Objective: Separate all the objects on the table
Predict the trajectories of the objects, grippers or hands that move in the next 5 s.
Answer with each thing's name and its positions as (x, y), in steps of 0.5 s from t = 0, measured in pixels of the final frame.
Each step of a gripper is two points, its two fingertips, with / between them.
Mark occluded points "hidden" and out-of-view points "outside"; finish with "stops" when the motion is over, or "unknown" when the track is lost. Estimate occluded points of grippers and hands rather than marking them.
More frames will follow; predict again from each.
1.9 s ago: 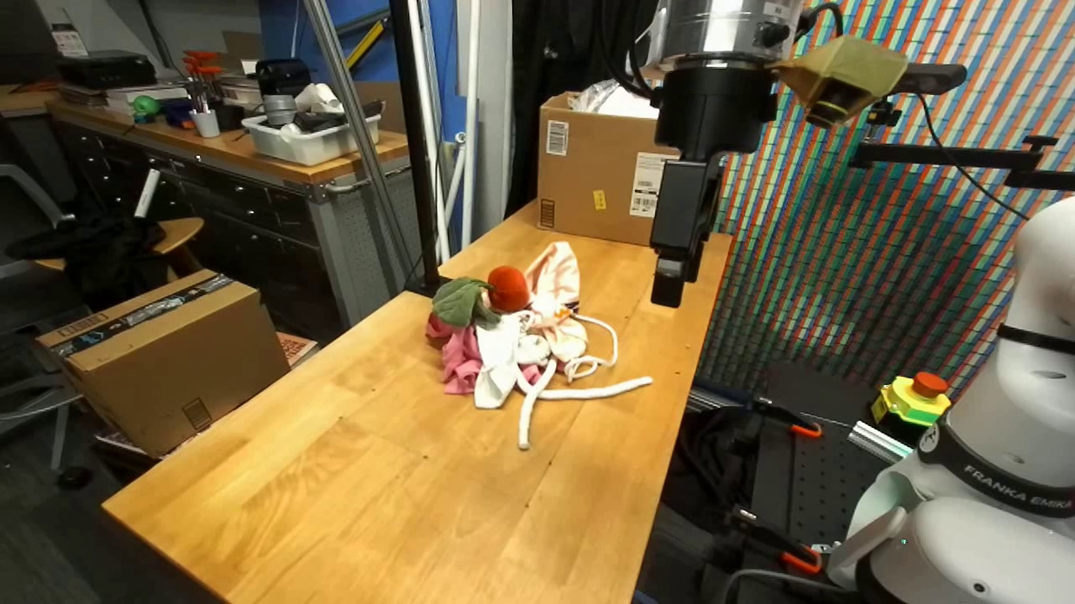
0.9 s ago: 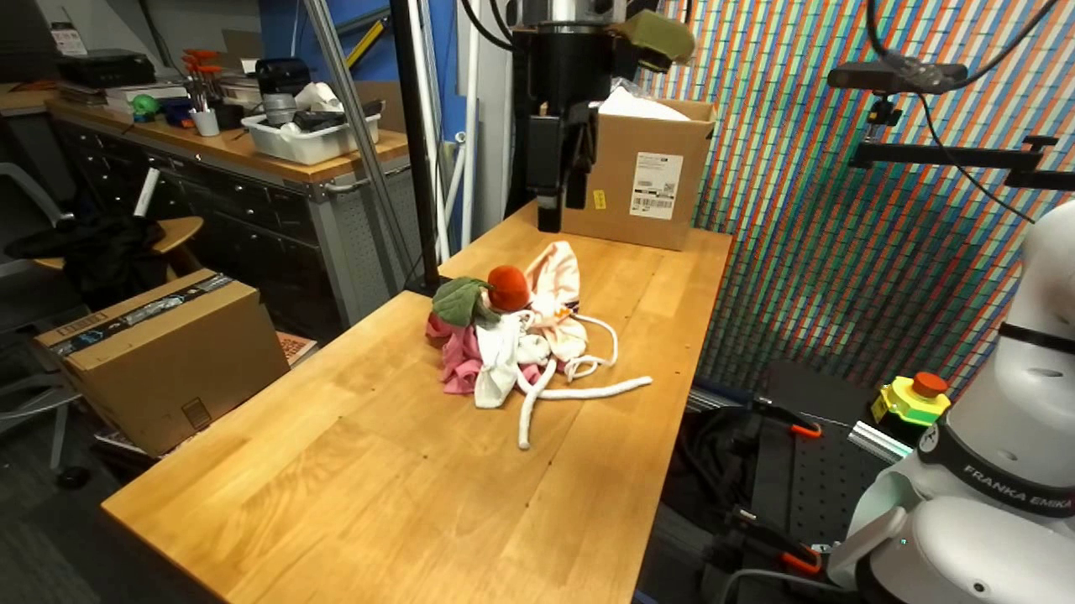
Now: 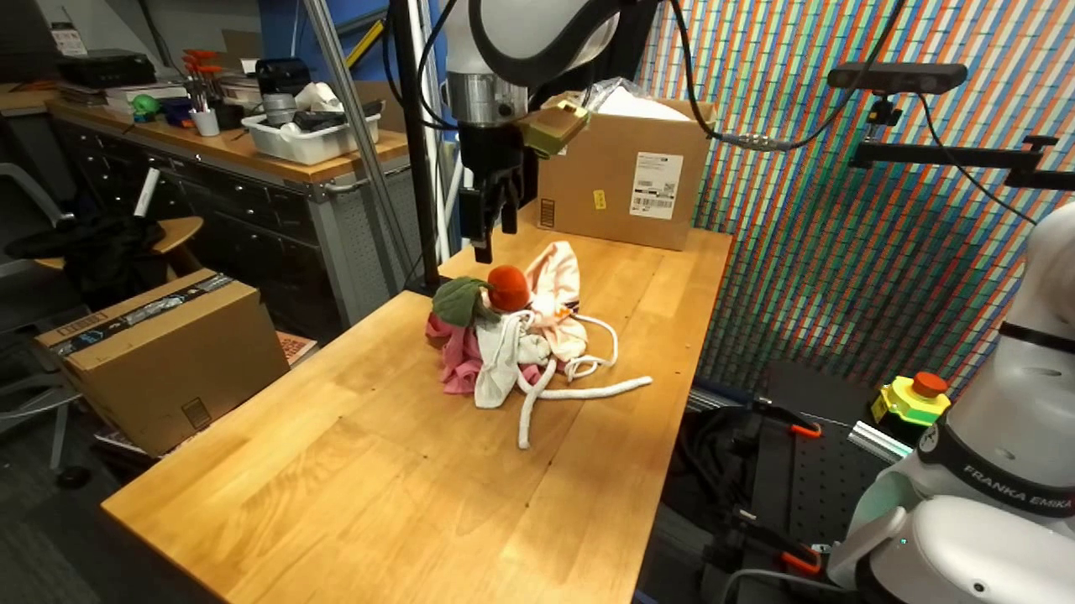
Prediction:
red plush radish with green leaves: (480, 297) (480, 297) (480, 297) (480, 297) (480, 297) (479, 299) (475, 303) (453, 282) (413, 279) (350, 327) (291, 384)
gripper: (509, 232)/(487, 260) (514, 247)/(492, 275) (521, 259)/(499, 289) (521, 270)/(499, 300) (520, 281)/(503, 305) (515, 292)/(510, 299) (510, 289)/(507, 293) (489, 255)/(486, 260) (458, 236)/(456, 242) (393, 282)/(392, 288) (346, 330)/(344, 338)

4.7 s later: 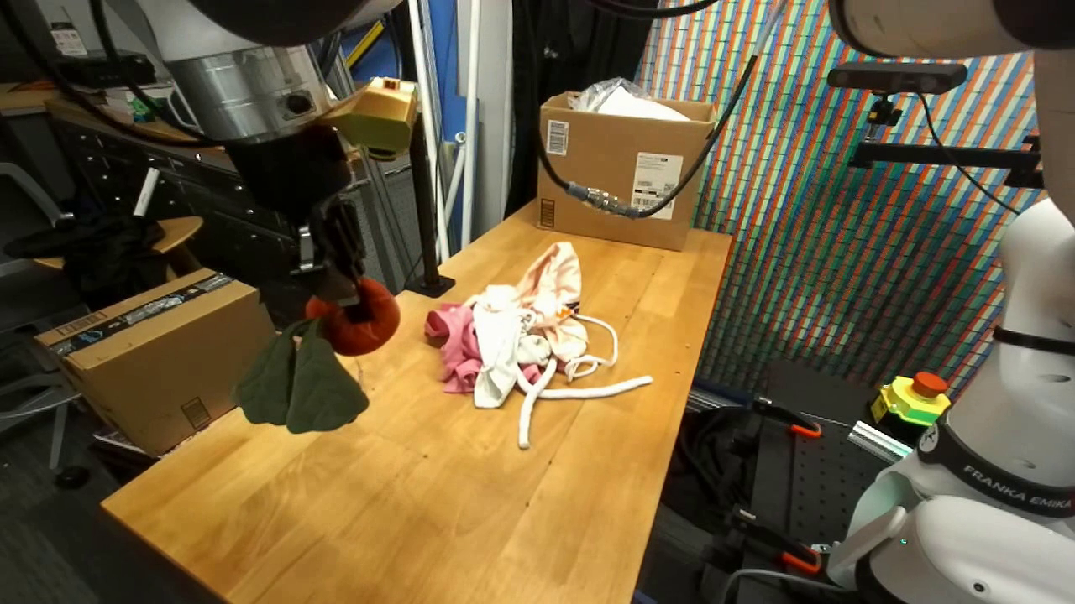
red plush radish with green leaves: (317, 357) (273, 393) (234, 412) (200, 433) (216, 450) (266, 460) (277, 464) stops
gripper: (368, 307)/(367, 314) (327, 344)/(324, 352) (291, 358)/(287, 366) (258, 381)/(253, 389) (262, 401)/(256, 409) (280, 378)/(252, 414) (312, 328)/(272, 380) (343, 281)/(301, 325) (363, 295)/(320, 340) (407, 292)/(368, 331) (475, 275)/(443, 306)

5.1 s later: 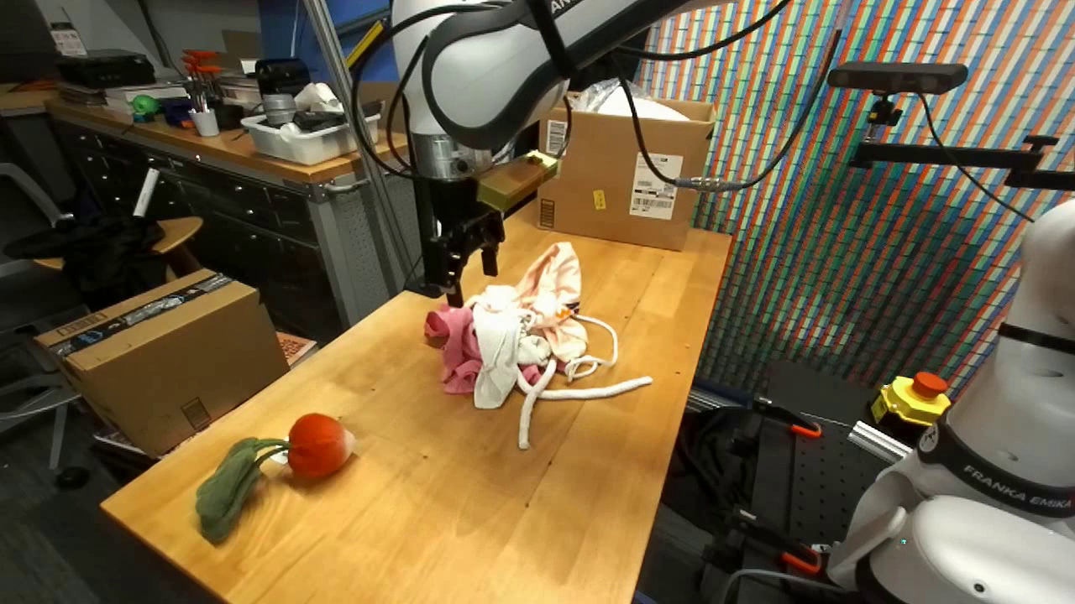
peach cloth with strings: (549, 305) (549, 305) (549, 305) (549, 305) (549, 305) (548, 309) (548, 312) (549, 317) (558, 316) (579, 309) (612, 298)
gripper: (490, 274)/(459, 304) (528, 267)/(497, 294) (552, 256)/(519, 280) (569, 245)/(533, 268) (586, 242)/(549, 263) (579, 260)/(543, 279) (565, 280)/(550, 288) (569, 299)/(567, 300) (593, 302)/(590, 304) (623, 285)/(620, 286) (665, 273)/(663, 274)

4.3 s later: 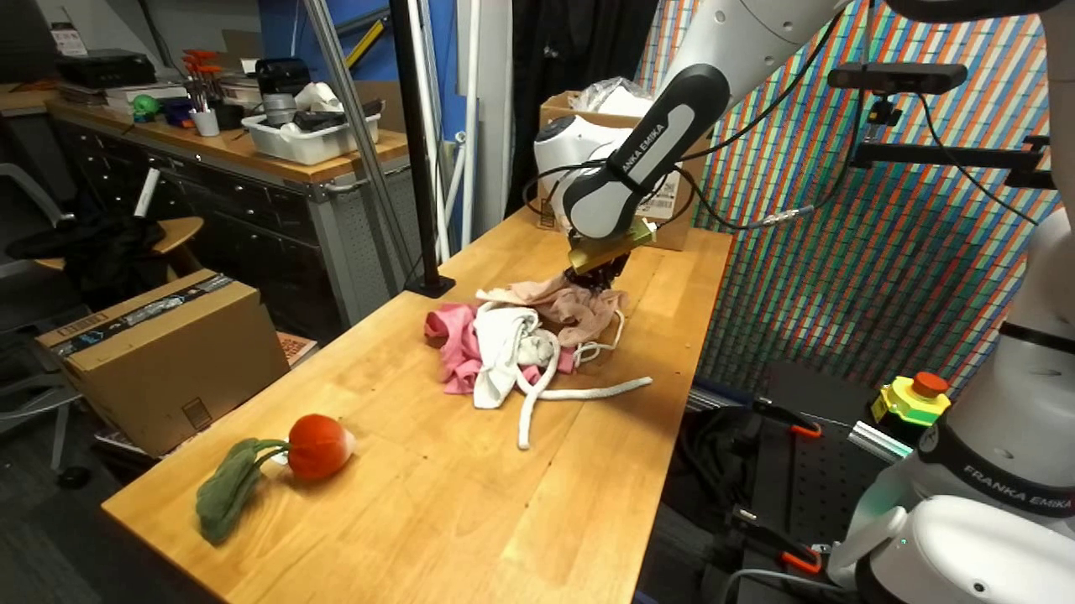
peach cloth with strings: (568, 312) (601, 301) (635, 291) (663, 282) (667, 282) stops
gripper: (610, 291)/(607, 293) (653, 275)/(651, 276) (685, 269)/(682, 270) (711, 260)/(708, 260) (713, 257)/(706, 257) (696, 237)/(665, 239) (650, 241)/(606, 242) (587, 264)/(540, 269) (537, 292)/(487, 302) (514, 321)/(471, 337) (516, 328)/(477, 347)

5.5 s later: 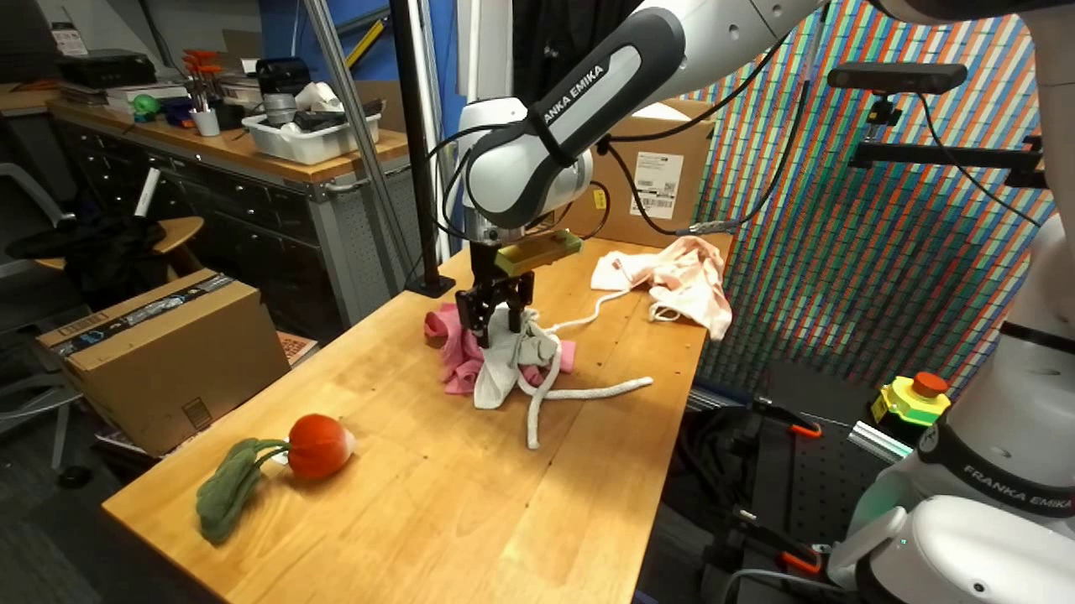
white cloth: (509, 351) (511, 352) (519, 338) (524, 310) (524, 285) (522, 258) (534, 221) (543, 210) (535, 218) (528, 229) (526, 245)
pink cloth: (482, 351) (482, 351) (491, 337) (499, 323) stops
white rope: (564, 384) (564, 384) (570, 371) (568, 358) stops
gripper: (515, 329)/(486, 345) (513, 340)/(506, 344) (517, 333)/(513, 335) (522, 290)/(518, 292) (518, 243)/(514, 244) (517, 202)/(512, 203) (528, 157)/(524, 157) (541, 139)/(537, 137) (527, 162)/(524, 160) (519, 185)/(516, 183) (523, 205)/(502, 194)

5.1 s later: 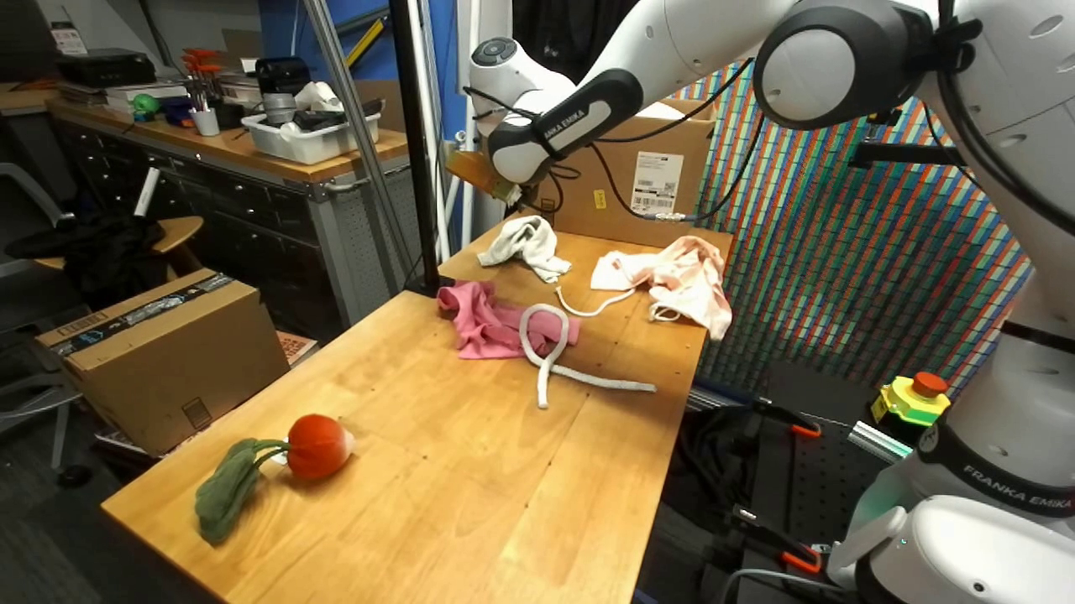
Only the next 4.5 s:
pink cloth: (499, 322) (499, 322) (499, 322) (499, 322) (499, 322) (498, 323) (497, 324) (476, 336) (452, 351) (435, 354)
white rope: (568, 357) (568, 357) (568, 357) (568, 357) (568, 357) (567, 357) (566, 357) (547, 367) (524, 377) (509, 379)
gripper: (522, 208)/(498, 195) (496, 246)/(455, 236) (480, 292)/(431, 291) (501, 314)/(455, 327) (527, 308)/(491, 331) (519, 316)/(488, 343) (512, 328)/(484, 353) (497, 327)/(470, 349) (454, 352)/(429, 377) (431, 353)/(406, 380)

